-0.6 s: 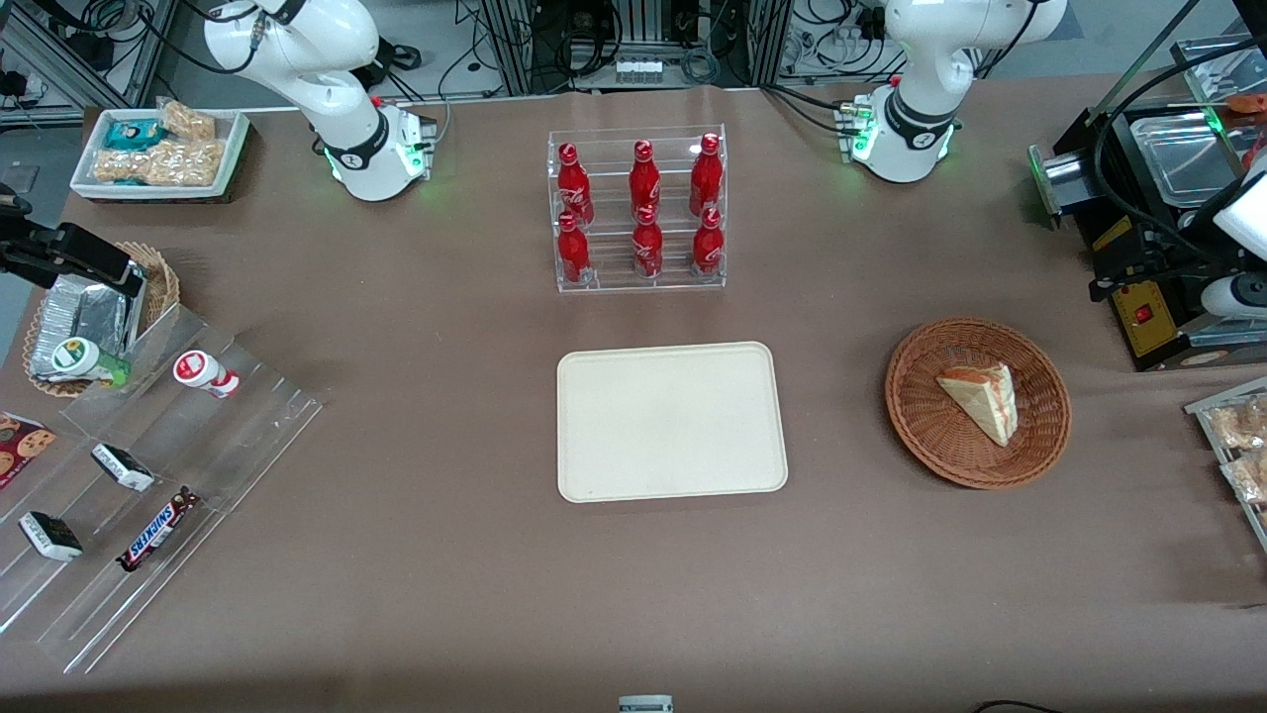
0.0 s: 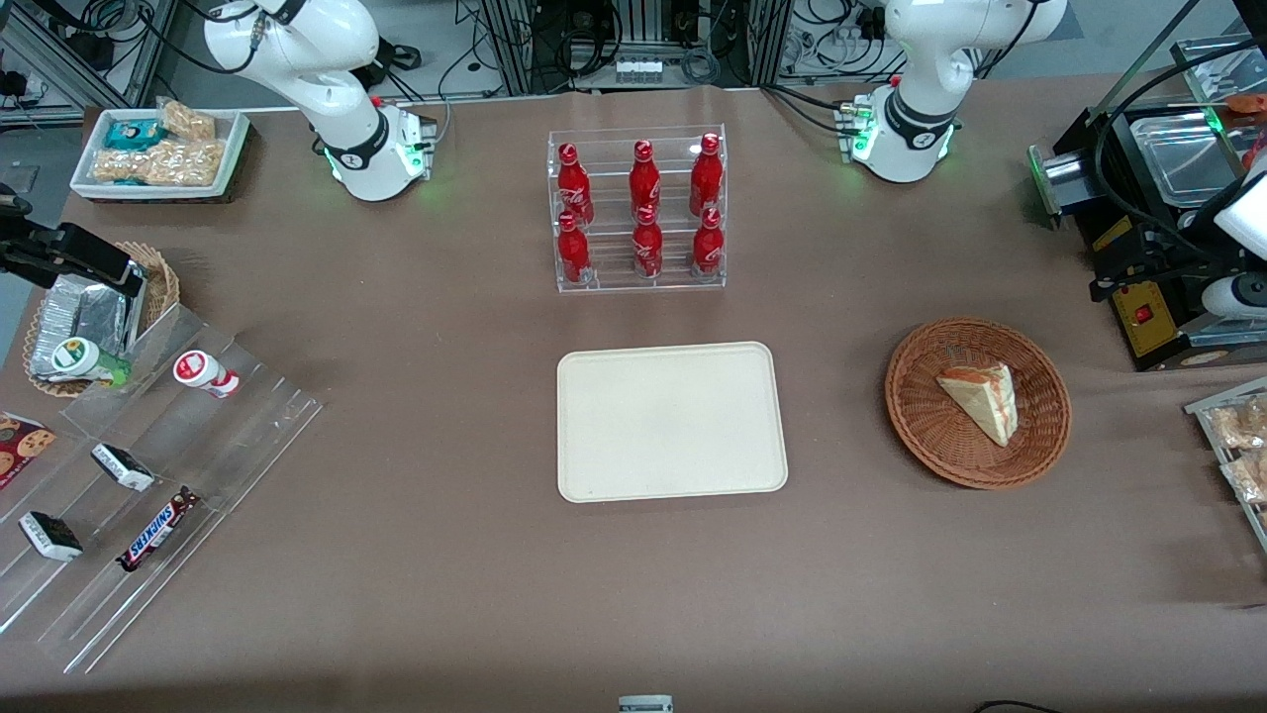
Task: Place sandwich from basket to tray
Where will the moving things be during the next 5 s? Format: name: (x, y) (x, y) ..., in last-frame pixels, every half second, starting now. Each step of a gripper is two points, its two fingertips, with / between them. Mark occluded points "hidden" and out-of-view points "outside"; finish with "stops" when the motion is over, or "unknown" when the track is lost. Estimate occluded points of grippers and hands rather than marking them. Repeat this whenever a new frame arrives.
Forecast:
triangular sandwich: (984, 398) (984, 398) (984, 398) (984, 398) (984, 398) (984, 398) (967, 406) (948, 415) (861, 425) (728, 439) (669, 430)
gripper: (1096, 294)/(1185, 301) (1085, 300)/(1172, 307) (1055, 355)/(1131, 360) (1017, 400)/(1080, 396) (993, 407)/(1036, 374) (978, 400)/(1010, 362) (978, 398)/(992, 379) (973, 401)/(983, 391) (859, 413)/(867, 409) (726, 423)/(734, 421) (665, 401)/(673, 399)

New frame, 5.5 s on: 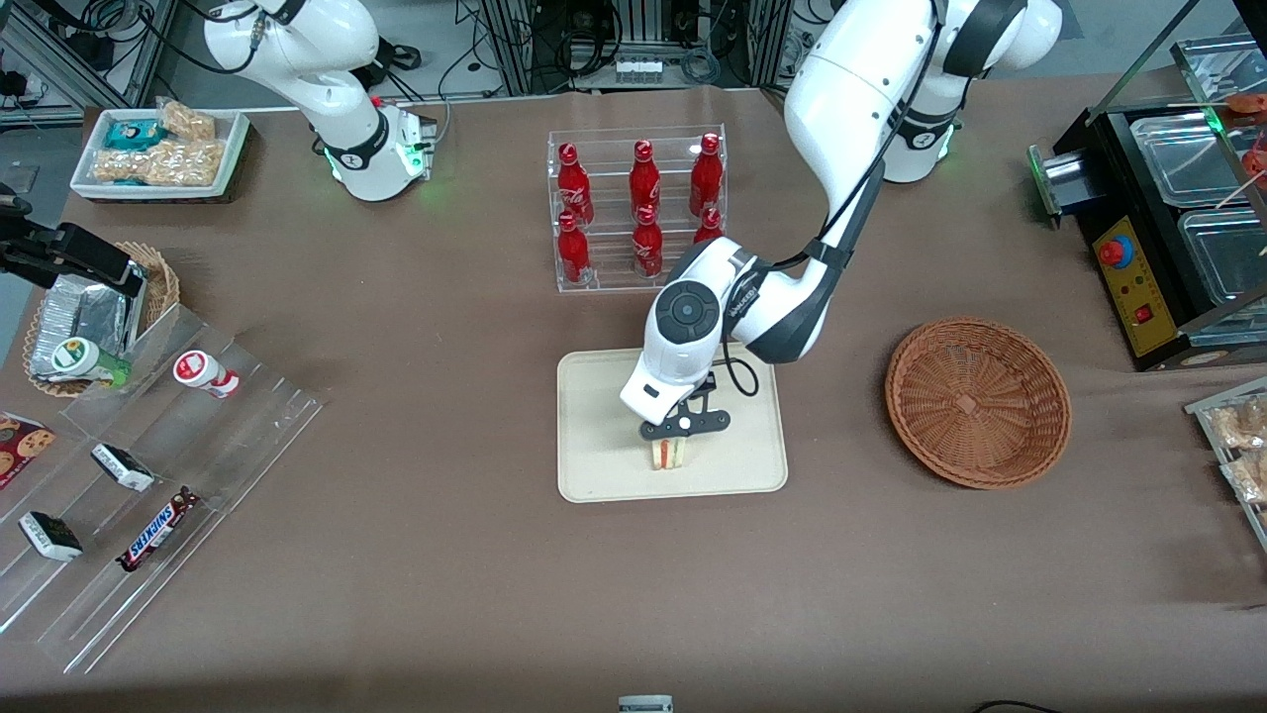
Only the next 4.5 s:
gripper: (663, 404)/(672, 403) (640, 413)/(683, 401) (650, 402)/(710, 387) (775, 427)/(837, 409) (927, 395)/(995, 384) (988, 341)/(1061, 334) (1016, 325)/(1090, 320) (1051, 311)/(1128, 310) (1061, 308)/(1142, 306) (1061, 307)/(1142, 306)

